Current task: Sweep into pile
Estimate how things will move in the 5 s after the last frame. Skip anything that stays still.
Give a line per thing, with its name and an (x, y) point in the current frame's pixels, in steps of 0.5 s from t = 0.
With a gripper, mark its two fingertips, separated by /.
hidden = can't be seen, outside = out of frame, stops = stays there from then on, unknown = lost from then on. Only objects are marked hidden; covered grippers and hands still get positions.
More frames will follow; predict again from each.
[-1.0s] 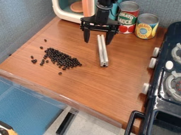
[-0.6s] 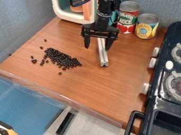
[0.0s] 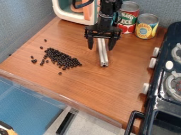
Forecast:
silver metal bar: (103, 51) (103, 51) (102, 50) (100, 44) (83, 30) (61, 27) (42, 29) (33, 32) (29, 36) (30, 40) (31, 41)
black robot gripper: (91, 49)/(110, 50) (93, 52)/(110, 53) (96, 54)/(107, 54) (94, 47)/(105, 48) (77, 31)/(87, 34) (55, 26)/(64, 30) (38, 28)/(46, 33) (28, 31)/(37, 36) (24, 35)/(33, 41) (24, 39)/(33, 44) (25, 40)/(34, 45)

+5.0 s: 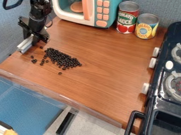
silver metal bar: (31, 41) (32, 42) (34, 43) (35, 44) (37, 46) (41, 48) (45, 51) (50, 53) (56, 56) (63, 56) (70, 56)
pile of black beans: (59, 59) (59, 59) (59, 59) (59, 59) (59, 59) (60, 59) (61, 59) (63, 61) (67, 63) (74, 64) (82, 65)
black robot gripper: (25, 40)/(34, 45) (27, 41)/(35, 47) (29, 43)/(37, 48) (30, 44)/(39, 49) (32, 45)/(41, 50) (36, 47)/(45, 52) (40, 50)/(49, 55) (45, 52)/(54, 57) (51, 55)/(60, 59) (58, 55)/(68, 60) (66, 55)/(75, 60)

